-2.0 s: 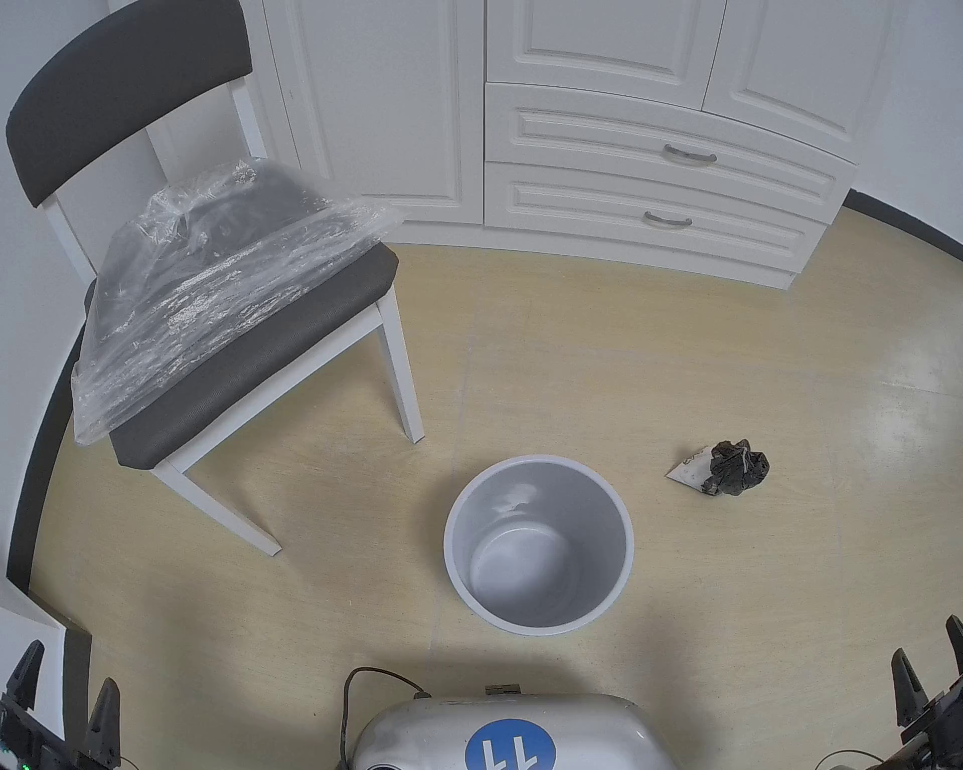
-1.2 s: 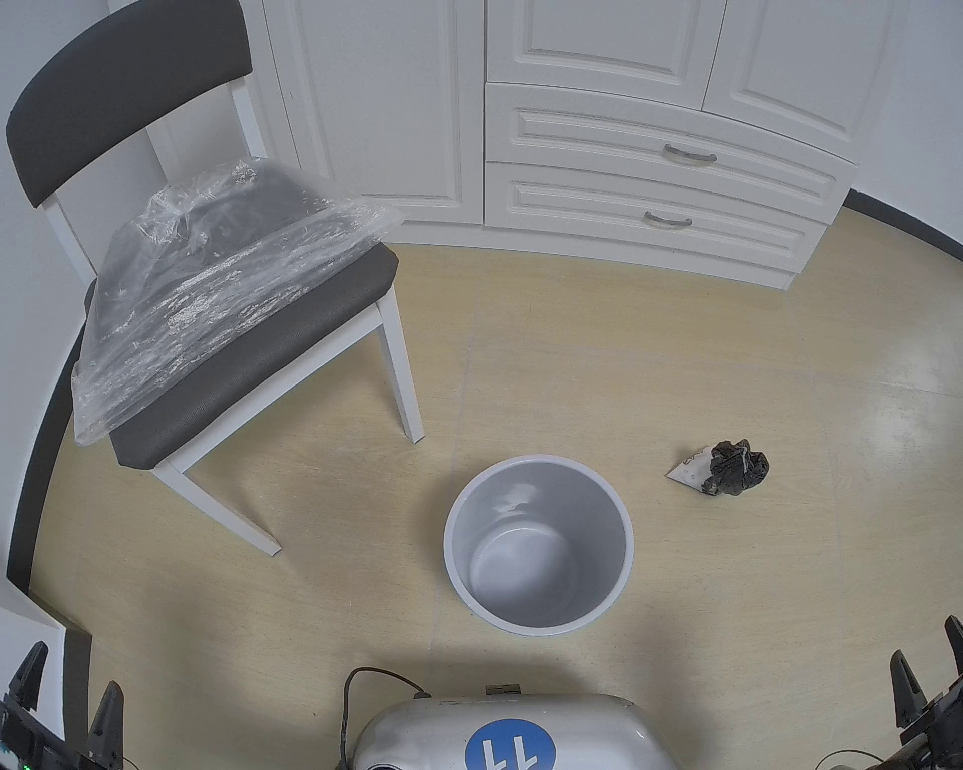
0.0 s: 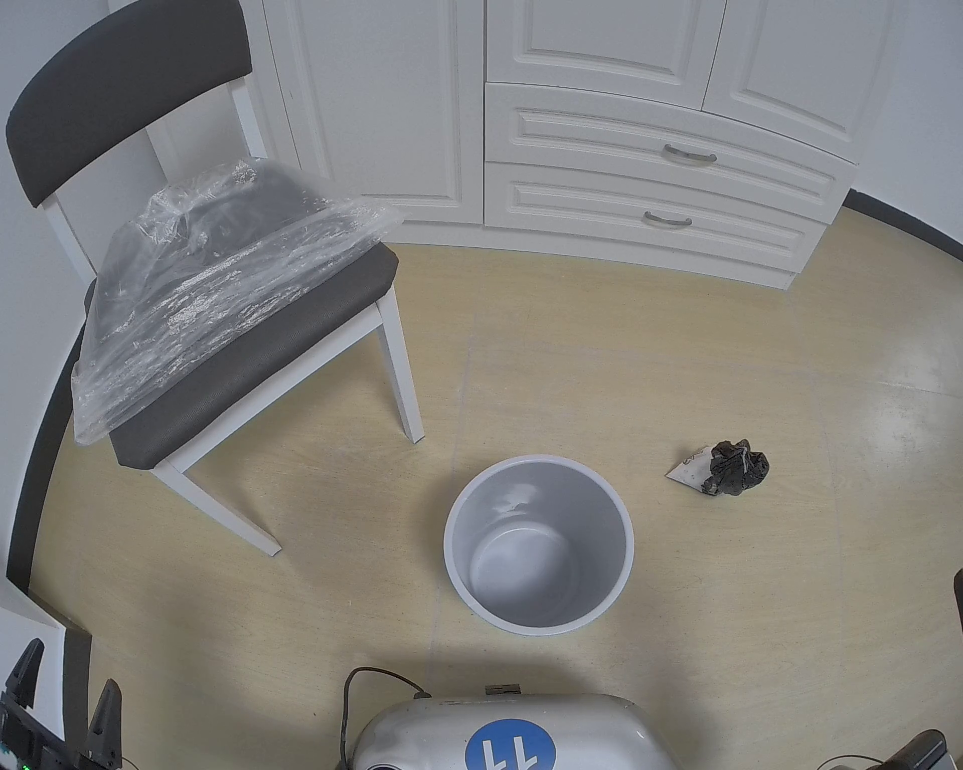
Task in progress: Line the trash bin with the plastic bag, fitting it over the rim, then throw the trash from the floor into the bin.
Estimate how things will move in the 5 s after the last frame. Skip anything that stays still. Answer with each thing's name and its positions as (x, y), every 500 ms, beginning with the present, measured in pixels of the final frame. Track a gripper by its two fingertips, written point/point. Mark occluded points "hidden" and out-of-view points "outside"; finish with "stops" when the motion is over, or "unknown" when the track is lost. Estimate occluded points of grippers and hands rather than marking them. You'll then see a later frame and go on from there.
robot's left gripper: (42, 643)/(112, 681) outside/(35, 624) outside/(69, 532) (20, 463)/(97, 504) (42, 468)/(118, 512) (32, 477)/(104, 518) outside/(61, 455) (8, 433)/(74, 463) (33, 442)/(96, 472) (31, 422)/(89, 451) (30, 409)/(87, 431)
robot's right gripper: (961, 572)/outside (951, 473)/outside (936, 374)/outside (899, 384)/(940, 394) (915, 380)/(954, 387) (915, 423)/(938, 428) (958, 396)/outside (923, 325)/(961, 349) (853, 362)/(903, 379) (800, 383)/(860, 397) (776, 394)/(839, 405)

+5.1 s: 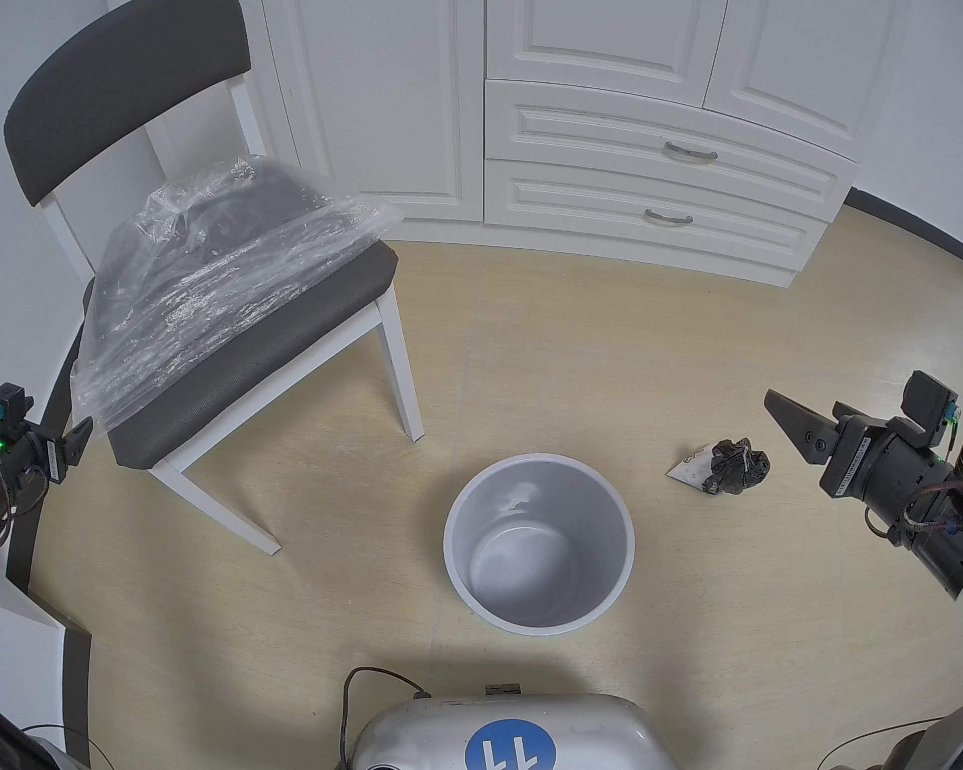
clear plastic bag: (214, 277) (216, 271) (218, 266) (218, 261) (219, 255) (219, 253) (218, 256) (228, 263) (241, 269) (265, 283) (281, 298)
robot's left gripper: (30, 405)/(86, 423) (20, 374)/(73, 370) (39, 389)/(92, 393) (34, 371)/(87, 375) (35, 336)/(88, 338) (63, 346)/(72, 346) (70, 343)/(73, 343) (80, 337)/(83, 337) (110, 323)/(114, 324) (123, 317)/(126, 318) (117, 308)/(120, 310)
robot's right gripper: (773, 396)/(837, 407) (766, 403)/(831, 412) (760, 406)/(826, 415) (756, 411)/(822, 418) (754, 413)/(820, 420) (761, 398)/(826, 407) (768, 398)/(837, 401) (780, 413)/(848, 409) (782, 416)/(851, 407) (786, 428)/(856, 411) (789, 377)/(859, 365)

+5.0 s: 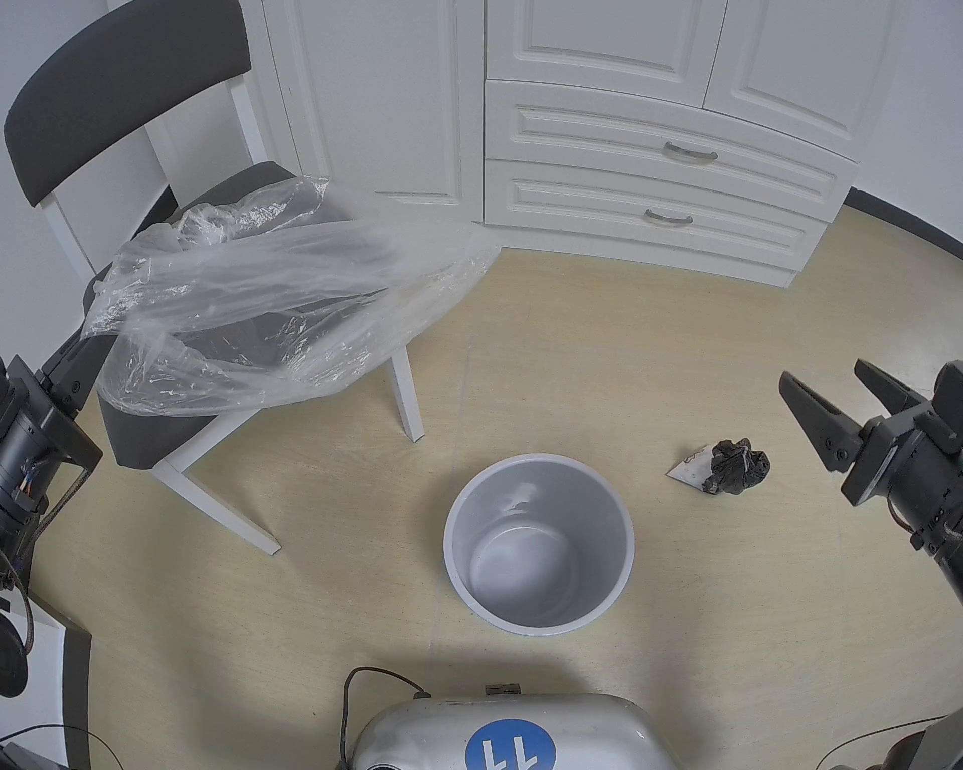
clear plastic bag: (281, 298) (291, 316) (300, 335) (309, 358) (318, 398) (322, 445) (315, 475) (297, 486) (304, 511) (304, 533) (304, 549)
robot's left gripper: (117, 308)/(120, 310) (126, 312)/(129, 314) (126, 320)/(129, 323) (114, 325)/(116, 328) (100, 334)/(102, 339) (77, 365)/(78, 372) (64, 377)/(64, 385) (36, 412)/(35, 422) (34, 456)/(32, 469) (28, 467)/(26, 480) (17, 471)/(15, 485)
robot's right gripper: (789, 377)/(859, 365) (758, 414)/(832, 387) (696, 467)/(782, 430) (664, 472)/(753, 442) (625, 502)/(717, 469) (614, 501)/(706, 471) (636, 474)/(726, 450) (611, 472)/(702, 453) (600, 485)/(691, 464) (600, 487)/(691, 464) (601, 479)/(694, 450)

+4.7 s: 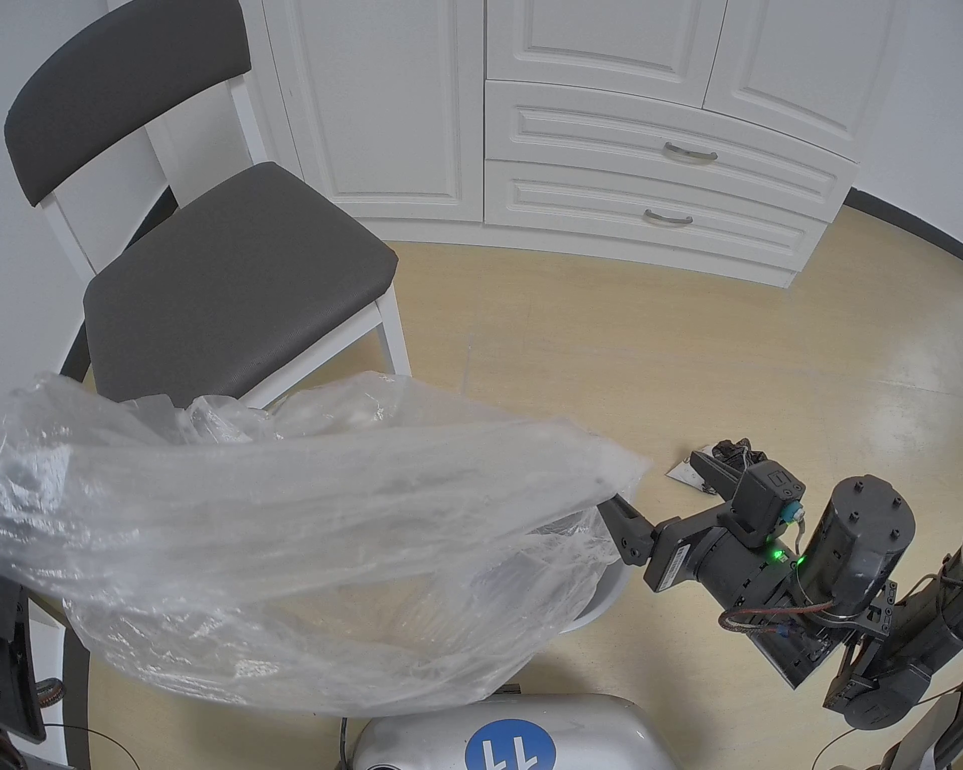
clear plastic bag: (304, 541) (304, 553) (303, 571) (301, 589) (301, 595) (301, 599) (313, 596) (381, 559) (456, 508) (482, 481) (472, 477)
robot's left gripper: (26, 472)/(24, 486) outside outside outside outside outside outside (34, 543)/(33, 558) (168, 555)/(170, 563) (137, 462)/(141, 467) (134, 452)/(139, 455)
robot's right gripper: (602, 483)/(693, 457) (596, 485)/(689, 455) (565, 575)/(656, 521) (565, 568)/(656, 516) (554, 580)/(644, 529) (558, 584)/(623, 546) (614, 514)/(618, 511) (704, 441)/(708, 438) (774, 385)/(778, 383) (810, 395)/(814, 393) (809, 449)/(813, 445)

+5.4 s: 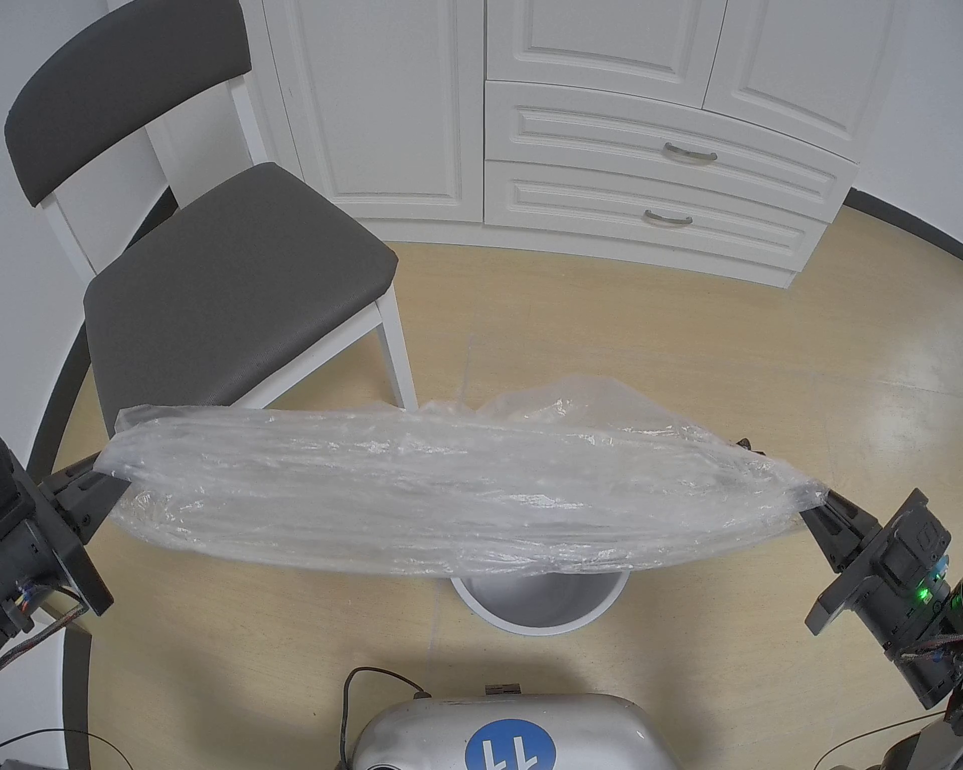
clear plastic bag: (459, 483) (471, 501) (481, 500) (481, 505) (535, 502) (555, 518) (552, 548) (549, 556) (552, 552) (542, 555) (537, 561)
robot's left gripper: (134, 450)/(139, 453) (166, 470)/(171, 473) (174, 482)/(179, 485) (185, 485)/(189, 488) (269, 470)/(275, 475) (430, 397)/(437, 401) (449, 455)/(455, 458) (454, 463)/(459, 465) (458, 474)/(463, 475) (450, 467)/(456, 469) (464, 490)/(469, 492)
robot's right gripper: (800, 488)/(804, 484) (800, 503)/(804, 499) (811, 499)/(815, 495) (811, 489)/(816, 485) (827, 463)/(831, 458) (753, 541)/(757, 535) (675, 572)/(679, 567) (625, 527)/(630, 525) (623, 497)/(626, 496) (608, 529)/(612, 528) (610, 534)/(614, 533)

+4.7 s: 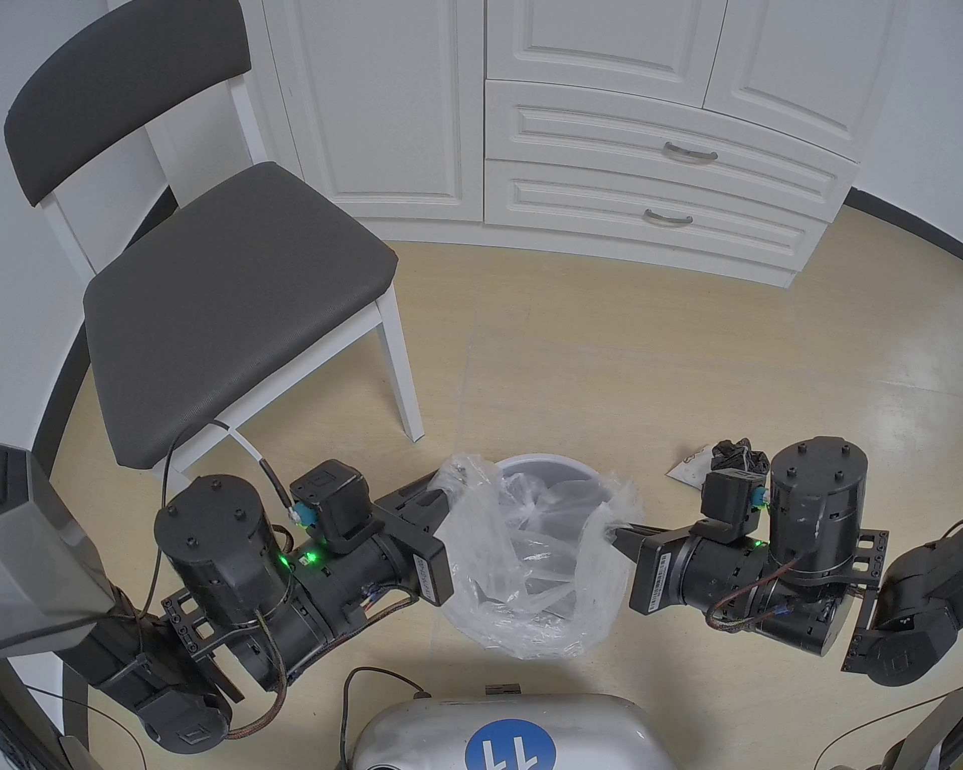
clear plastic bag: (536, 558) (538, 563) (541, 568) (543, 573) (539, 573) (540, 570) (550, 562) (561, 568) (569, 583) (571, 596) (567, 604)
robot's left gripper: (454, 474)/(460, 476) (477, 492)/(482, 494) (507, 467)/(511, 468) (517, 490)/(521, 491) (497, 492)/(501, 493) (441, 498)/(445, 499) (410, 501)/(413, 503) (390, 523)/(393, 525) (387, 553)/(390, 555) (390, 575)/(393, 578) (389, 592)/(391, 595)
robot's right gripper: (610, 530)/(614, 529) (614, 524)/(618, 524) (604, 511)/(608, 512) (582, 510)/(586, 511) (583, 517)/(586, 518) (652, 497)/(656, 497) (727, 550)/(730, 549) (751, 588)/(754, 586) (753, 624)/(755, 621) (742, 647)/(744, 643) (737, 668)/(739, 665)

